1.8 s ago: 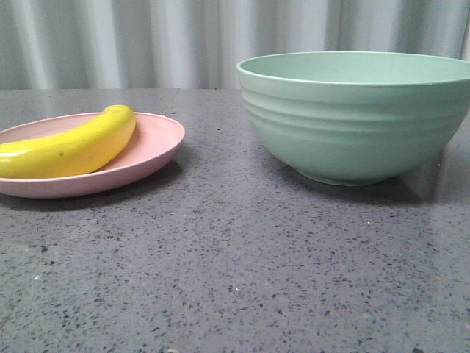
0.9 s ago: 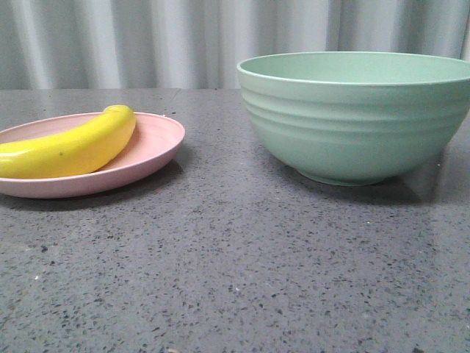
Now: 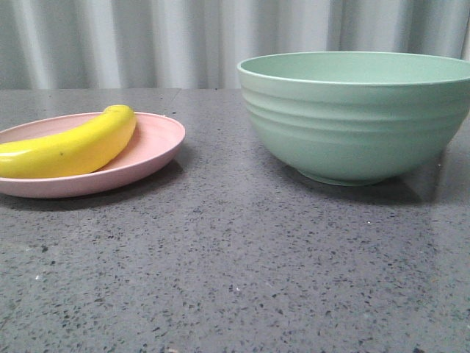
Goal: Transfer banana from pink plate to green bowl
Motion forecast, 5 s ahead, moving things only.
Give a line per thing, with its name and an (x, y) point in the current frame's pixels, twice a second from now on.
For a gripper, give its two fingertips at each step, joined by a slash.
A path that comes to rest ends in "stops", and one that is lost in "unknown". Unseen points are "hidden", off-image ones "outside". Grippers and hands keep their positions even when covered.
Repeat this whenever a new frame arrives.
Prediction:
left black gripper: outside outside outside outside outside outside outside outside (35, 82)/(13, 82) (51, 114)/(27, 111) (60, 145)/(36, 135)

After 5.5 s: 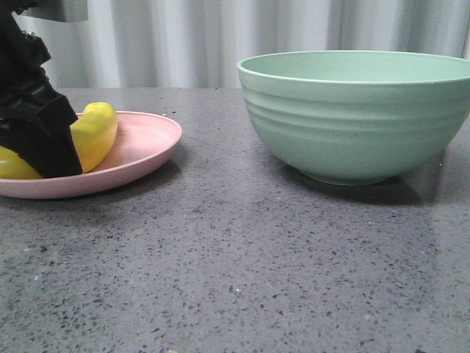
yellow banana: (50, 149) (108, 101) (166, 53) (201, 22) (201, 17) (219, 24) (317, 9) (360, 72) (328, 89) stops
left black gripper: (69, 175)/(44, 158) (135, 129)/(109, 114) (201, 82)/(175, 70) (242, 51)/(215, 41) (244, 43)/(218, 34) outside outside outside outside outside outside

